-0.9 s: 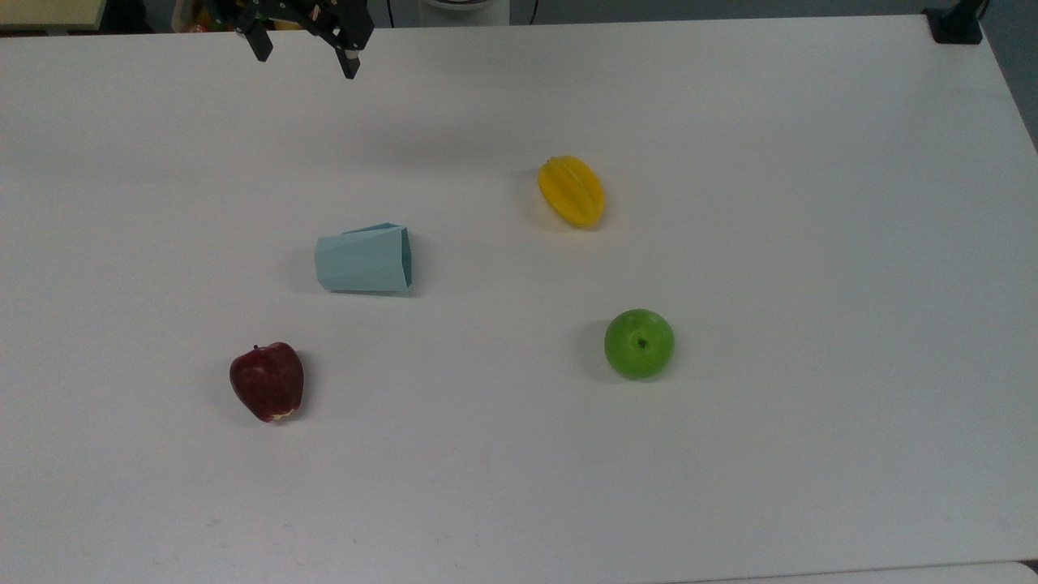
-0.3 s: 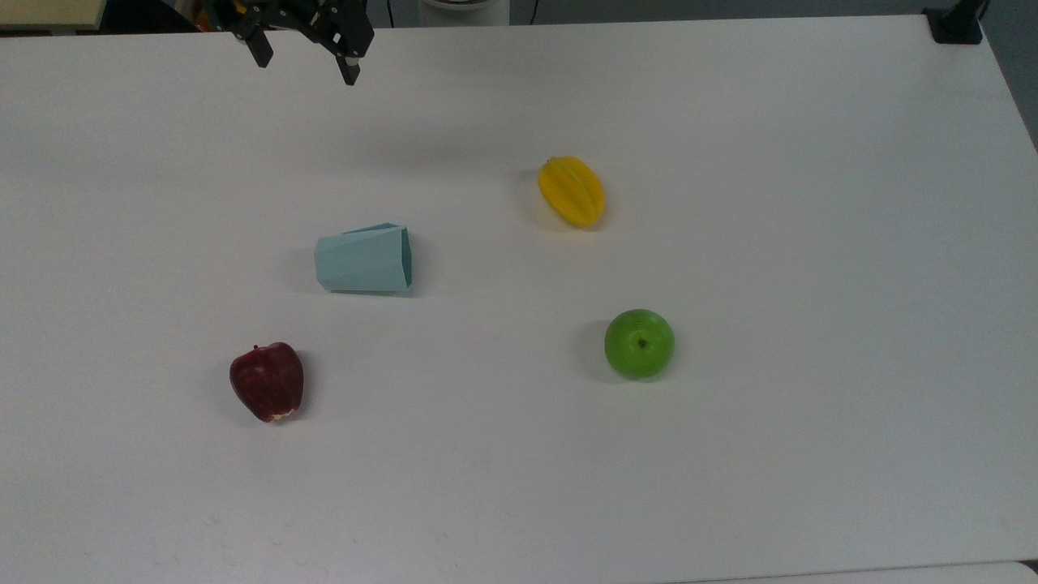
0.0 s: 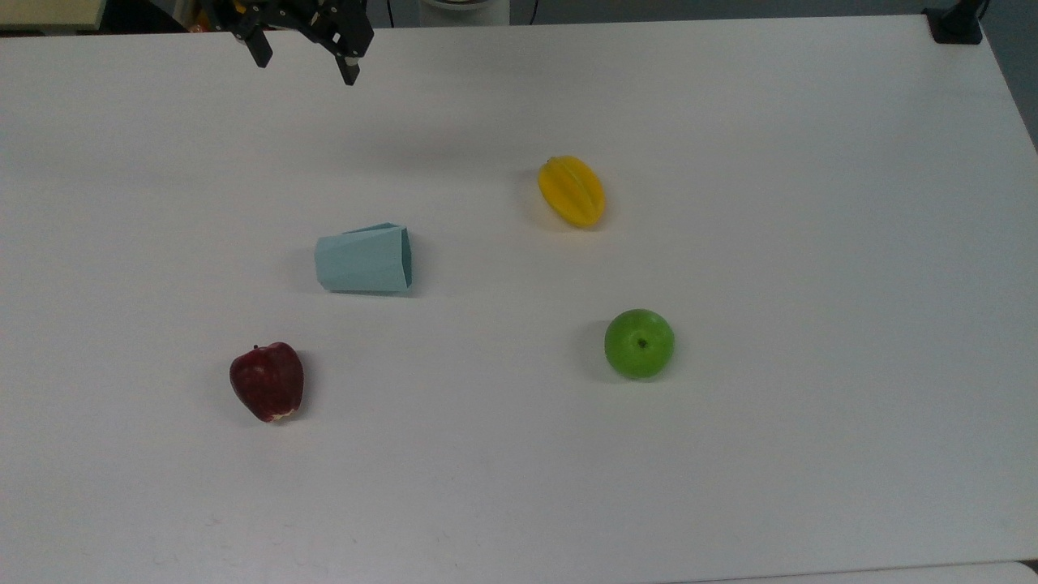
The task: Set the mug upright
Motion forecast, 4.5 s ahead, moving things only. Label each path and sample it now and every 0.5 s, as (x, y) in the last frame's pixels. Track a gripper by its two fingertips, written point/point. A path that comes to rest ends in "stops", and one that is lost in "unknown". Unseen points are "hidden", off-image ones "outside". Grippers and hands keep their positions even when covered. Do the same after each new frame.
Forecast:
light blue hexagonal mug: (365, 260) (365, 260) (365, 260) (365, 260) (364, 259) (359, 258) (424, 229) (433, 226) (434, 234) (435, 238)
gripper: (269, 63)/(350, 80) (301, 119)/(384, 135) (337, 195)/(412, 213) (355, 228)/(417, 244) (356, 242)/(384, 249) (356, 242)/(371, 246) (387, 213)/(390, 213) (397, 214)/(401, 214) (386, 217)/(417, 217) (342, 196)/(416, 196)

